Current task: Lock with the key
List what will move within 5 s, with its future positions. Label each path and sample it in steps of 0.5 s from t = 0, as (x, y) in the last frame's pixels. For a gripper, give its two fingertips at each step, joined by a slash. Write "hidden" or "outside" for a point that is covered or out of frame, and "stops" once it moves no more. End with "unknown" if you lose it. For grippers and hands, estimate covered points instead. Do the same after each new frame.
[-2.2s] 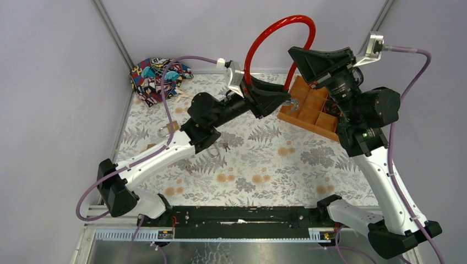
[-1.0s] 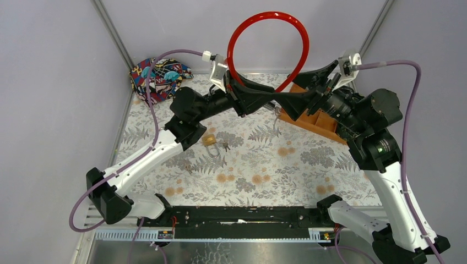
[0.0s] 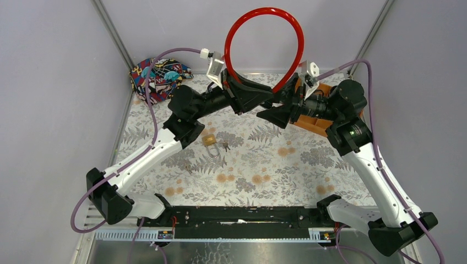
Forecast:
red cable lock: (264, 55) (262, 53) (259, 53) (259, 56) (260, 60) (260, 63) (256, 59) (248, 51) (240, 42) (214, 47) (203, 57)
small metal keys on a ring: hidden hidden hidden (276, 119) (277, 122) (278, 125) (278, 120) (277, 109) (275, 98) (262, 102) (256, 106)
robot's left gripper: (271, 87)/(272, 90) (270, 87)/(271, 90) (267, 84)/(269, 95) (269, 85)/(272, 103) (269, 99)/(269, 103) (270, 102)/(270, 107) (269, 104)/(269, 110) (273, 96)/(273, 101) (269, 83)/(270, 87) (243, 87)/(244, 92) (237, 90)/(239, 96)
robot's right gripper: (257, 113)/(260, 98) (258, 108)/(258, 101) (259, 108)/(261, 101) (260, 109)/(262, 102) (262, 111)/(263, 104) (265, 119)/(271, 94) (286, 91)/(290, 81) (284, 73)/(285, 72) (270, 91)/(280, 73) (280, 102)/(294, 80) (260, 91)/(261, 88)

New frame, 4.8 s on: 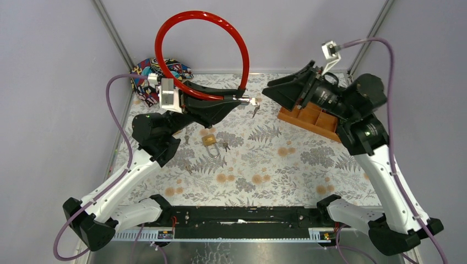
red cable lock: (202, 57) (204, 57) (208, 53) (212, 49) (216, 46) (220, 52) (224, 58) (226, 67) (229, 82) (236, 117) (236, 122)
small metal keys on a ring: (255, 106) (256, 106) (258, 105) (261, 104) (263, 104) (264, 107) (264, 109) (265, 113) (264, 120) (263, 168) (263, 175)
robot's left gripper: (238, 90)/(239, 96) (239, 90)/(240, 96) (240, 89)/(242, 95) (243, 85)/(244, 91) (249, 87)/(249, 91) (251, 88)/(252, 93) (248, 89)/(249, 95) (238, 87)/(240, 93) (238, 106)/(240, 111) (235, 148)/(237, 151) (236, 149)/(238, 152)
robot's right gripper: (264, 89)/(269, 82) (261, 93)/(259, 91) (254, 101)/(254, 100) (253, 98)/(253, 98) (257, 99)/(257, 99) (260, 100)/(260, 100) (260, 104)/(260, 104) (271, 106)/(271, 106) (267, 116)/(267, 116) (263, 176)/(263, 176) (257, 166)/(273, 167)

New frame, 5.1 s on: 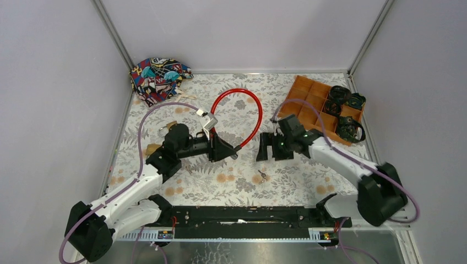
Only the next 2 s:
red cable lock: (236, 122) (238, 125) (249, 139) (259, 166) (263, 179)
robot's left gripper: (235, 149)/(237, 152) (236, 152)/(238, 155) (227, 143)/(239, 153) (214, 138)/(230, 143) (175, 128)/(195, 127)
robot's right gripper: (257, 160)/(275, 159) (256, 126)/(271, 119) (262, 125)/(264, 125) (271, 168)/(282, 170) (289, 138)/(309, 143)

